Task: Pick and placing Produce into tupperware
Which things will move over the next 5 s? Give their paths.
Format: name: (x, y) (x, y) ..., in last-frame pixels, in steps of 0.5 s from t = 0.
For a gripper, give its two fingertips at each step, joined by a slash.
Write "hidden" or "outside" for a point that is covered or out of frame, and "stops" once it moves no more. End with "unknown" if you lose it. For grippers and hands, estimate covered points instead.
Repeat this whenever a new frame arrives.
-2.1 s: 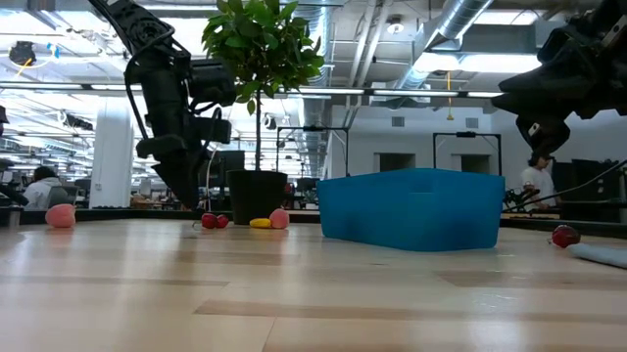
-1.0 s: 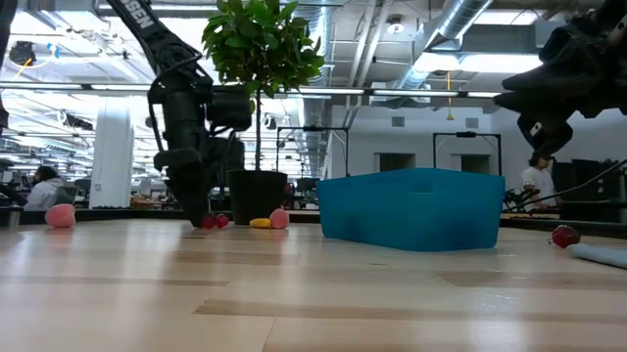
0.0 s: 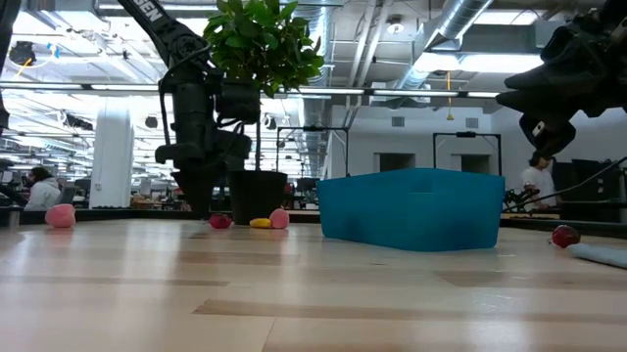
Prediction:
red cherry: (217, 221) (217, 221) (220, 220) (225, 213) (226, 202) hidden hidden hidden (239, 29) hidden (241, 16)
robot's left gripper: (204, 217)/(201, 217) (209, 216)/(203, 217) (202, 227)/(199, 227) (183, 215)/(183, 215) (206, 185)/(206, 185) (311, 26)/(311, 26) (256, 14)/(256, 14) (240, 47)/(240, 47) (235, 56)/(235, 56) (229, 0)/(229, 0) (233, 10)/(233, 10)
robot's right gripper: (506, 86)/(497, 101) (506, 86)/(497, 101) (506, 86)/(497, 102) (506, 87)/(497, 103) (506, 87)/(497, 103) (502, 55)/(492, 69) (482, 60)/(477, 71) (462, 102)/(462, 109) (462, 123)/(463, 130) (467, 146)/(469, 152) (467, 147)/(469, 153)

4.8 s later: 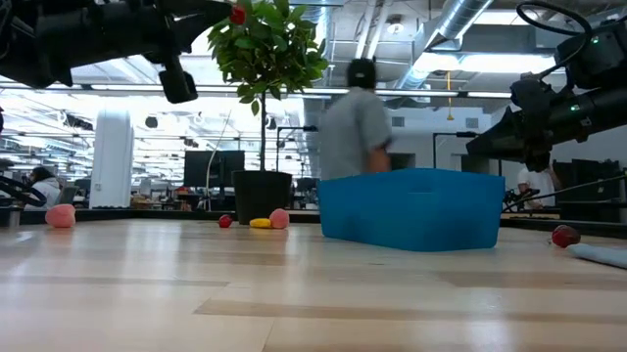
red cherry: (237, 15) (246, 18) (254, 22) (254, 22) (286, 23) (340, 25) (360, 78) (377, 124) hidden hidden hidden
robot's left gripper: (233, 8)/(233, 8) (235, 21)/(235, 21) (250, 56)/(250, 56) (246, 63)/(246, 63) (262, 22)/(262, 22) (323, 47)/(323, 47) (348, 110)/(348, 110) (355, 141)/(355, 141) (361, 153)/(361, 152) (377, 125)/(381, 109) outside

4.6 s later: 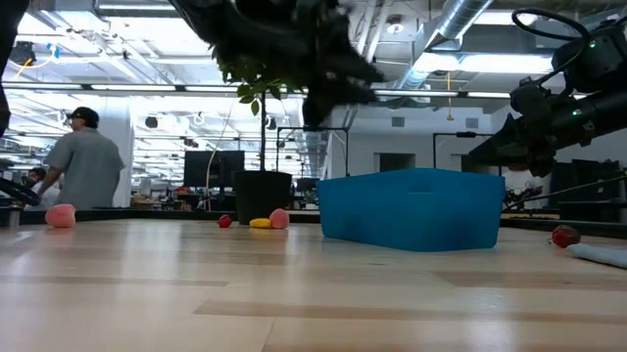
robot's left gripper: (379, 99)/(382, 83) outside outside (173, 14)/outside (172, 57)/(164, 46) (165, 42)/(157, 31) (167, 53)/(160, 43) (166, 62)/(160, 53) stops
robot's right gripper: (470, 155)/(473, 161) (470, 156)/(473, 162) (468, 150)/(471, 158) (468, 150)/(471, 158) (471, 157)/(472, 166) (456, 25)/(450, 37) (478, 144)/(477, 153) (582, 152)/(566, 164) (570, 206)/(551, 206) (573, 238)/(557, 233) (555, 237)/(545, 234)

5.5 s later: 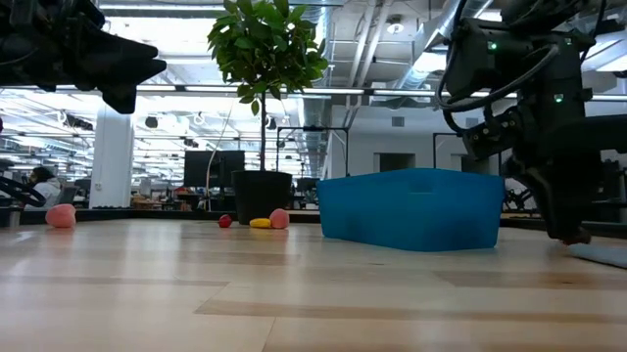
dark red cherry: (576, 237) (606, 239) (606, 239) (601, 232) (595, 225) (568, 190) (507, 114) (472, 65) (463, 68) (437, 89) (419, 81)
robot's left gripper: (165, 67)/(158, 57) (165, 69)/(158, 59) (165, 68)/(158, 58) (165, 69)/(157, 59) (164, 68)/(156, 58) (164, 69)/(156, 58) (167, 57)/(161, 47) (172, 72)/(171, 62) (172, 88)/(171, 77) stops
robot's right gripper: (565, 236)/(556, 235) (589, 237)/(581, 237) (571, 196)/(568, 198) (625, 226)/(596, 224) outside/(609, 251) (588, 205)/(583, 207) (478, 102)/(476, 107) (469, 58)/(467, 65) (460, 53)/(458, 59) (429, 67)/(428, 74) (411, 89)/(410, 97)

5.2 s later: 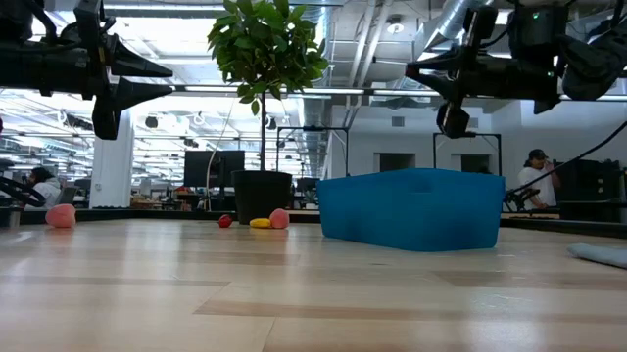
dark red cherry: (414, 70) (411, 69) (414, 51) (409, 57) (407, 66) (412, 110) (418, 153) hidden hidden hidden hidden
robot's left gripper: (172, 91)/(173, 78) (171, 95)/(173, 83) (171, 96)/(173, 85) (170, 106)/(172, 95) (170, 105)/(172, 95) (170, 106)/(172, 95) (170, 105)/(172, 94) (171, 102)/(172, 91) (171, 56)/(168, 44) (172, 66)/(171, 55) (172, 69)/(171, 58)
robot's right gripper: (407, 67)/(406, 75) (405, 65)/(403, 73) (410, 49)/(406, 55) (403, 59)/(401, 60) (399, 71)/(399, 67) (400, 77)/(401, 72) (412, 92)/(409, 102) (402, 58)/(399, 73) (396, 13)/(389, 28) (406, 40)/(399, 52) (453, 55)/(445, 66)

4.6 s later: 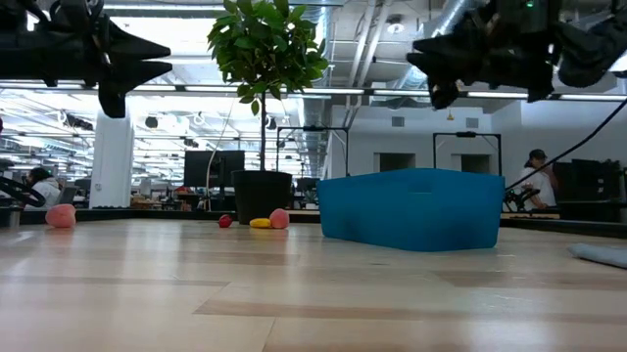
red cherry: (224, 221) (224, 221) (224, 221) (224, 221) (224, 221) (224, 221) (224, 221) (224, 221) (227, 221) (256, 168) (311, 51)
robot's left gripper: (172, 67)/(171, 56) (173, 72)/(172, 61) (171, 109)/(171, 99) (171, 121)/(173, 110) (195, 122)/(200, 113) (217, 177)/(224, 174) (191, 209)/(198, 211) (199, 219)/(205, 220) (207, 226)/(208, 226) (236, 216)/(236, 217) (306, 74)/(306, 74)
robot's right gripper: (413, 44)/(406, 56) (456, 66)/(449, 76) (454, 119)/(449, 128) (457, 122)/(451, 132) (455, 117)/(450, 128) (456, 120)/(451, 130) (466, 112)/(458, 124) (465, 112)/(457, 124) (465, 112)/(457, 124) (464, 95)/(455, 108) (468, 67)/(460, 79)

